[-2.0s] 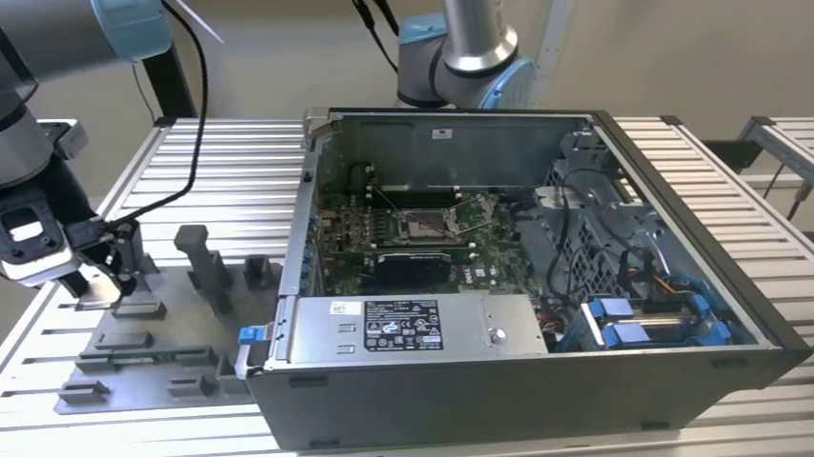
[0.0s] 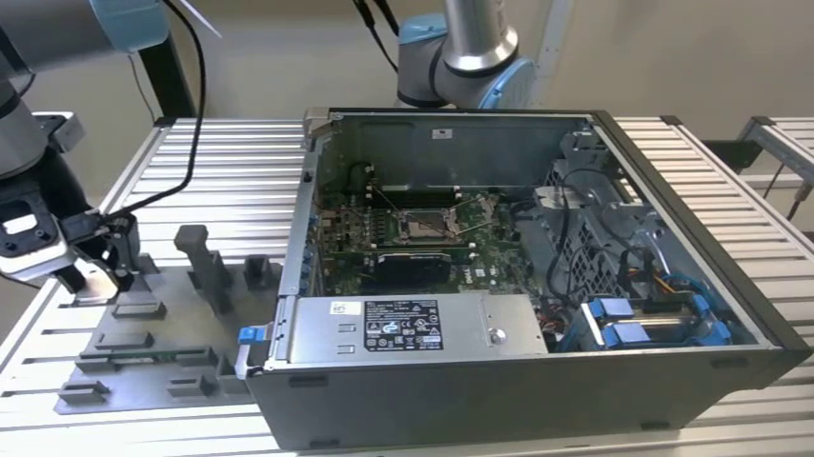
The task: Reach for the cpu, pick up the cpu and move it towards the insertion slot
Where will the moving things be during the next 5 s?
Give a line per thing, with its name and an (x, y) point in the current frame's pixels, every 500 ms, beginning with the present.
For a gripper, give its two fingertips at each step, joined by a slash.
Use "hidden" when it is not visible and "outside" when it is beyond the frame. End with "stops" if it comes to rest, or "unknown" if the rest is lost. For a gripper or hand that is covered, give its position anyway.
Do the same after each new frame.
square silver CPU: (97, 286) (95, 284) (93, 282) (92, 281) (90, 279) (88, 277) (87, 275) (84, 272) (83, 270) stops
gripper: (103, 287)/(103, 287) (102, 287)/(102, 287) (101, 285)/(101, 285) (100, 283)/(100, 283) (98, 281)/(98, 281) (96, 278)/(96, 278) (94, 276)/(94, 276) (93, 273)/(93, 273) stops

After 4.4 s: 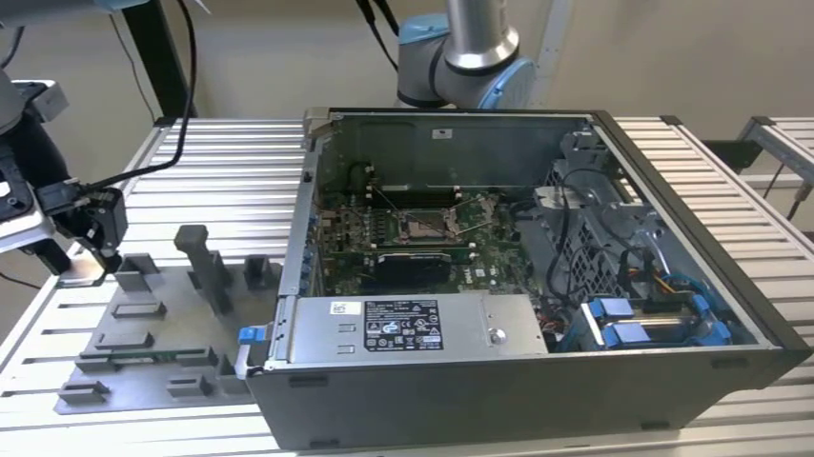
square silver CPU: (81, 269) (80, 267) (78, 266) (76, 264) (73, 259) (71, 257) (69, 255) (67, 252) (65, 249) (62, 246) (60, 243)
gripper: (90, 269)/(90, 269) (89, 269)/(89, 269) (89, 268)/(89, 268) (85, 263)/(85, 263) (82, 259)/(82, 259) (80, 257)/(80, 257) (79, 254)/(79, 254) (77, 251)/(77, 251) (75, 249)/(75, 249) stops

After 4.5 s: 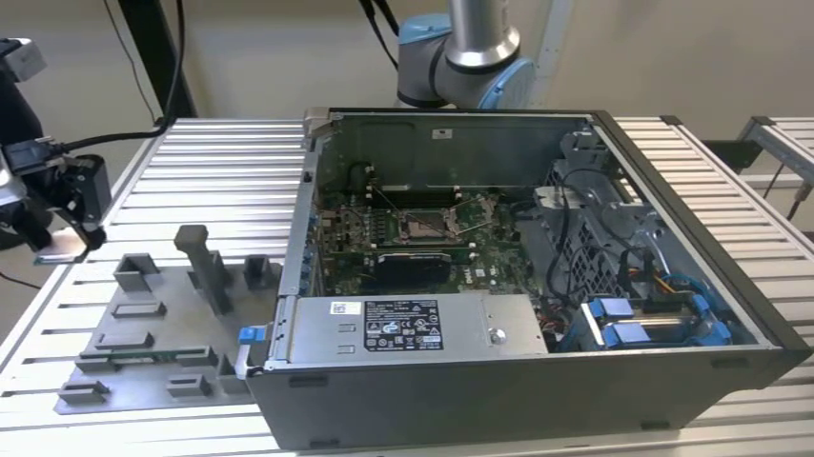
square silver CPU: (62, 246) (60, 243) (58, 241) (55, 238) (53, 235) (49, 231) (46, 226) (42, 222) (38, 217) (33, 208) (27, 199)
gripper: (73, 246)/(73, 246) (71, 244)/(71, 244) (69, 241)/(69, 241) (67, 239)/(67, 239) (65, 236)/(65, 236) (63, 233)/(63, 233) (61, 230)/(61, 230) (57, 224)/(57, 224) (52, 216)/(52, 216) (45, 207)/(45, 207) (39, 200)/(39, 200)

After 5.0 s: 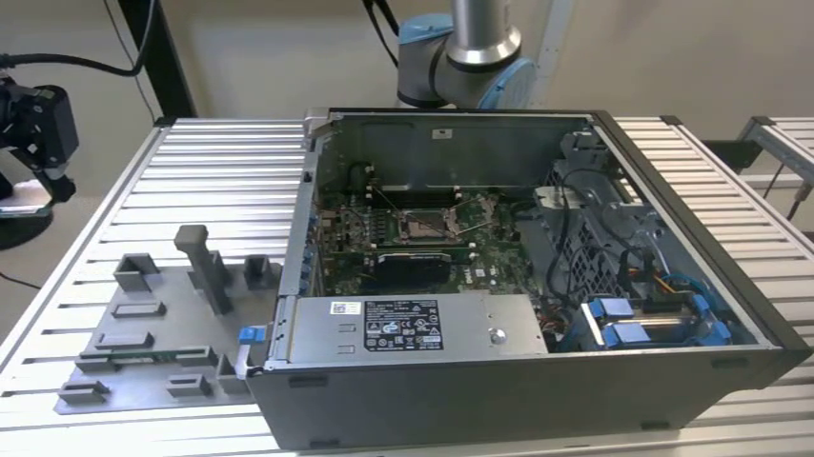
square silver CPU: (27, 199) (27, 199) (28, 199) (31, 199) (53, 198) (74, 197) (92, 196) (111, 196) (139, 194) (163, 193) (188, 192)
gripper: (39, 200)/(39, 200) (39, 200)/(39, 200) (41, 200)/(41, 200) (45, 200)/(45, 200) (56, 199)/(56, 199) (86, 199)/(86, 199) (108, 199)/(108, 199) (128, 198)/(128, 198) (151, 198)/(151, 198) (175, 197)/(175, 197) (200, 197)/(200, 197)

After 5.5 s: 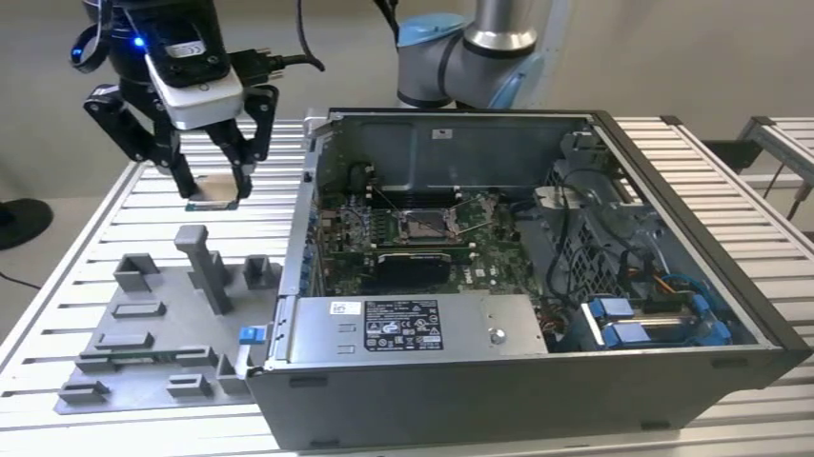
square silver CPU: (214, 192) (239, 191) (264, 190) (289, 189) (313, 188) (335, 187) (355, 186) (378, 186) (398, 185) (414, 184) (430, 184)
gripper: (225, 196)/(225, 196) (250, 196)/(250, 196) (274, 196)/(274, 196) (298, 195)/(298, 195) (322, 195)/(322, 195) (345, 194)/(345, 194) (366, 194)/(366, 194) (386, 193)/(386, 193) (402, 193)/(402, 193) (415, 193)/(415, 193) (433, 192)/(433, 192)

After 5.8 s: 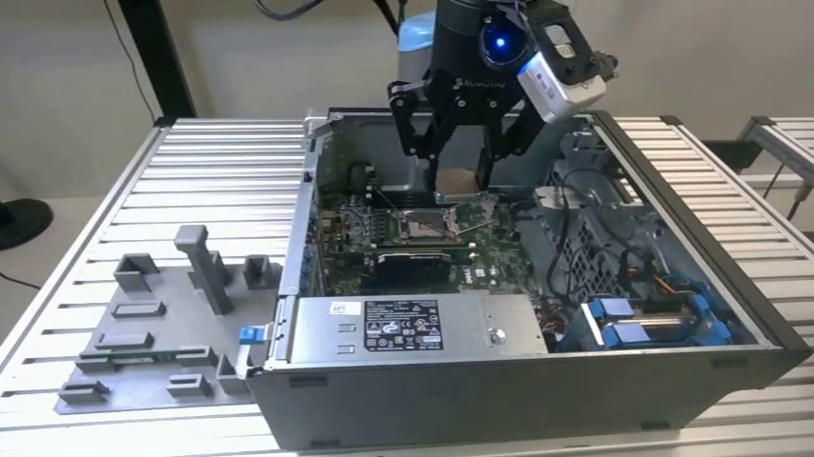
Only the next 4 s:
square silver CPU: (457, 183) (465, 183) (466, 183) (462, 174) (459, 166) (457, 159) (455, 154) (452, 146) (449, 138)
gripper: (460, 191)/(460, 191) (469, 191)/(469, 191) (469, 191)/(469, 191) (468, 184)/(468, 184) (464, 174)/(464, 174) (461, 165)/(461, 165) (459, 160)/(459, 160) (456, 153)/(456, 153) (453, 145)/(453, 145)

